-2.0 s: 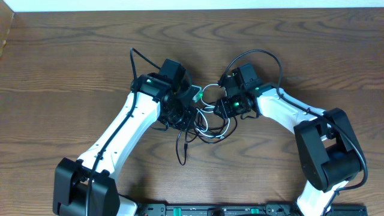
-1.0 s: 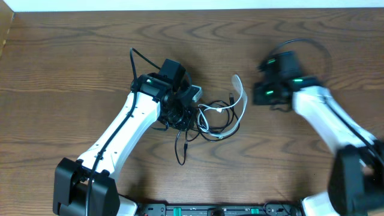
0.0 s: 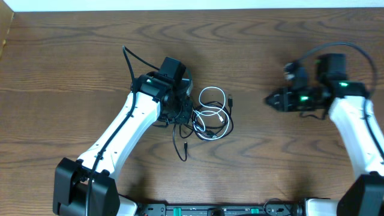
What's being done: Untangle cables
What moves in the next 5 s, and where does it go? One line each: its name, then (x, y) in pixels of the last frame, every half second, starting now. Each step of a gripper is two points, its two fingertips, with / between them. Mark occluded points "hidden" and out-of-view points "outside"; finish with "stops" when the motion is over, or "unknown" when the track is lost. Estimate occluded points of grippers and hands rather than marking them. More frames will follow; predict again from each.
white cable: (211, 115) (210, 115) (210, 115) (218, 108) (253, 96) (275, 104) (280, 109) (261, 110) (241, 110) (240, 110) (282, 78)
black cable with dark plugs: (202, 126) (201, 126) (200, 126) (190, 123) (171, 116) (178, 116) (184, 117) (185, 117) stops
black cable with silver plugs: (211, 122) (209, 122) (208, 122) (198, 120) (176, 115) (182, 113) (186, 112) (189, 113) stops
robot's left gripper: (184, 118)/(185, 118) (188, 116)/(190, 117) (188, 116)/(190, 117) (173, 115)/(174, 115) (136, 110)/(137, 110) (156, 102)/(157, 101) (182, 113)/(183, 113) stops
robot's right gripper: (264, 101)/(271, 101) (211, 124)/(220, 119) (200, 118)/(200, 118) (257, 114)/(257, 114) (383, 104)/(383, 104) outside (382, 79)/outside (305, 90)/(321, 99) (253, 95)/(269, 96) (241, 100)/(241, 100) (325, 49)/(325, 49)

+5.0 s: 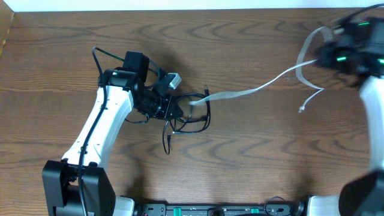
white cable: (282, 78) (362, 72) (359, 85) (362, 99) (357, 109) stops
black cable with dark plugs: (187, 118) (187, 118) (187, 118) (187, 117) (187, 117) (205, 106) (209, 109) (209, 109) (208, 109) (204, 110) (209, 111)
black cable with silver plugs: (191, 114) (191, 114) (191, 114) (191, 114) (191, 114) (200, 112) (203, 110) stops
robot's left gripper: (181, 114)/(182, 114) (180, 114)/(182, 114) (181, 114)/(182, 114) (180, 114)/(182, 114) (181, 113)/(182, 113) (225, 99)/(232, 107) (165, 101)/(185, 102) (150, 107)/(171, 105) stops
robot's right gripper: (325, 49)/(325, 49) outside outside outside outside (337, 65)/(357, 79) (288, 77)/(311, 83) (233, 108)/(253, 102) (201, 114)/(212, 105) (204, 113)/(204, 113) (213, 113)/(215, 112)

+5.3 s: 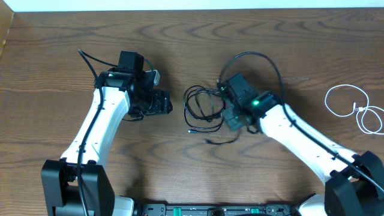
black cable with dark plugs: (212, 111) (259, 102) (262, 104) (262, 104) (262, 104) (262, 104) (262, 106) (262, 106) (261, 106) (257, 107) (251, 108)
black cable with silver plugs: (203, 110) (241, 98) (245, 95) (245, 95) (245, 95) (245, 95) (244, 96) (243, 98) (242, 99) (237, 101) (231, 107)
robot's right gripper: (232, 116)/(232, 116) (278, 105)/(285, 107) (251, 102)/(268, 103) (240, 103)/(257, 97) (239, 111)/(256, 100) (245, 111)/(250, 108) (238, 112)/(238, 112) (229, 95)/(239, 92) (231, 96)/(239, 96) (232, 95)/(232, 95) (236, 69)/(236, 69)

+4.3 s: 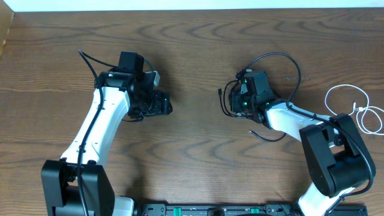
black cable with dark plugs: (260, 107) (254, 108) (247, 109) (245, 111) (245, 112) (245, 112) (238, 107) (230, 101) (226, 76) (232, 69) (236, 77)
black cable with silver plugs: (240, 99) (233, 105) (227, 111) (225, 113) (224, 113) (224, 113) (222, 113) (219, 114) (214, 80) (218, 73) (225, 85)
robot's left gripper: (150, 112)/(171, 110) (150, 111)/(171, 110) (167, 97)/(186, 96) (192, 96)/(212, 100) (179, 104)/(200, 107) (178, 108)/(200, 110) (178, 109)/(199, 111) (178, 109)/(199, 112) (178, 110)/(199, 112) (183, 110)/(204, 112) (213, 99)/(226, 107)
robot's right gripper: (230, 96)/(232, 96) (233, 75)/(233, 75) (230, 61)/(230, 61) (233, 72)/(235, 71) (252, 101)/(262, 100) (252, 114)/(256, 116) (241, 110)/(242, 111) (228, 102)/(228, 102) (233, 59)/(233, 59) (241, 57)/(241, 57) (242, 60)/(242, 60)

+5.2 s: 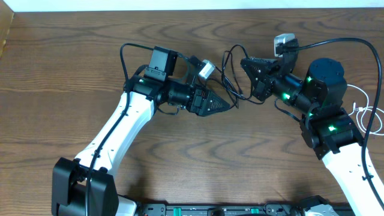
black cable with dark plugs: (236, 78) (236, 79) (237, 79) (238, 78) (252, 86) (262, 91) (253, 89) (245, 74) (253, 49) (297, 59) hidden
black cable with silver plugs: (226, 86) (225, 89) (225, 88) (224, 85) (233, 97) (245, 105) (252, 108) (251, 114) (253, 118) stops
robot's left gripper: (219, 99)/(228, 107) (215, 78)/(228, 83) (219, 75)/(227, 76) (226, 79)/(226, 79) (224, 89)/(225, 89) (209, 88)/(209, 88) (202, 91)/(203, 91) (211, 97)/(213, 97) (199, 107)/(202, 107) (184, 112)/(188, 112) (183, 112)/(187, 112)
robot's right gripper: (243, 62)/(243, 62) (241, 63)/(241, 63) (241, 63)/(241, 63) (249, 64)/(249, 64) (286, 84)/(286, 84) (312, 91)/(312, 91) (271, 73)/(271, 73) (263, 77)/(263, 77) (286, 24)/(286, 24) (373, 43)/(373, 43) outside

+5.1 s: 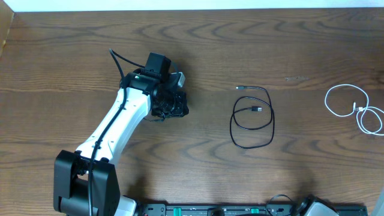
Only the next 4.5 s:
black cable with dark plugs: hidden (370, 84) (362, 54) (358, 77) (356, 106) stops
black cable with silver plugs: (253, 118) (253, 118) (253, 118) (253, 118) (253, 118) (253, 118) (253, 118) (245, 118) (236, 119) (227, 121)
robot's right gripper: outside (383, 71)/(383, 71) outside outside outside (306, 85)/(321, 95) (268, 120)/(287, 123) (258, 118)/(271, 119) (253, 124)/(253, 124) (237, 126)/(237, 126)

